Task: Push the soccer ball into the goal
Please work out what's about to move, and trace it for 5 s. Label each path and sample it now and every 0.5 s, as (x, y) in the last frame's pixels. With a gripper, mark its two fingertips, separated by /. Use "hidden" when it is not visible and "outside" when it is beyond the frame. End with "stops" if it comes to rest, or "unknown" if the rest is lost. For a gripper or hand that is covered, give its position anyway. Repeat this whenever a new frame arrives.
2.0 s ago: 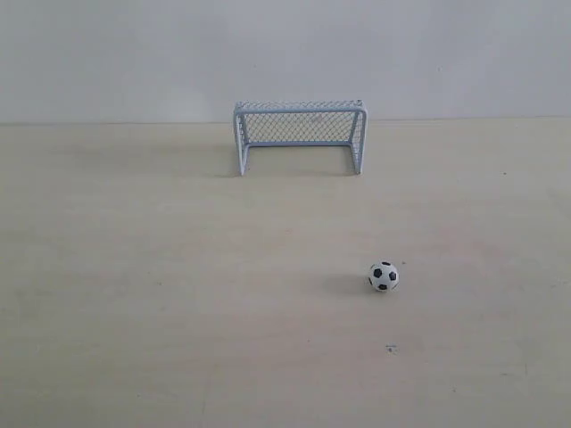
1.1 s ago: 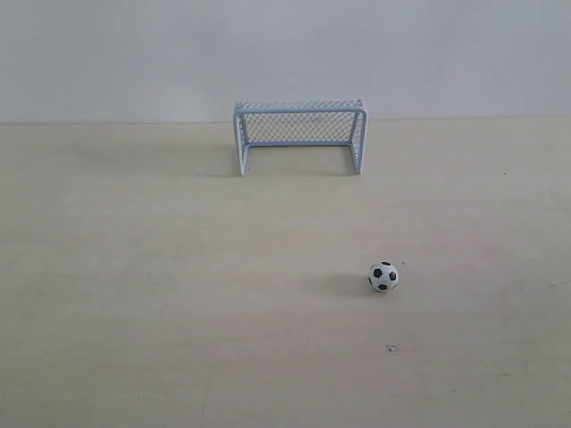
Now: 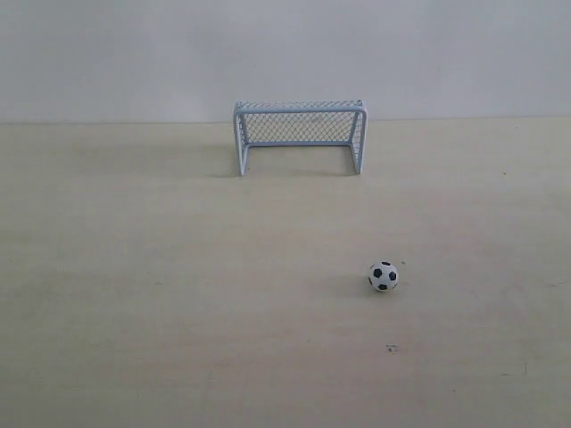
small black-and-white soccer ball: (384, 276) (384, 276) (384, 276) (384, 276) (384, 276) (384, 276) hidden (309, 167) (262, 180) (156, 240) (19, 330)
robot's right gripper: outside outside outside (539, 149)/(539, 149) (461, 278)/(461, 278) (419, 307)/(419, 307) (411, 316)/(411, 316) (369, 243)/(369, 243) (387, 193)/(387, 193) (452, 239)/(452, 239) (502, 207)/(502, 207)

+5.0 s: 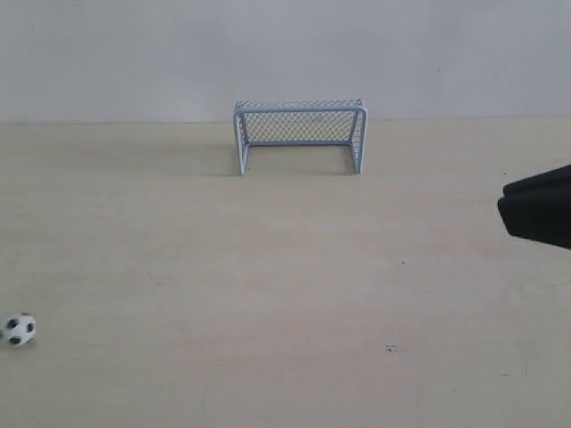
robot's right gripper: (502, 207)/(502, 207) (496, 127)/(496, 127) outside outside outside outside outside stops

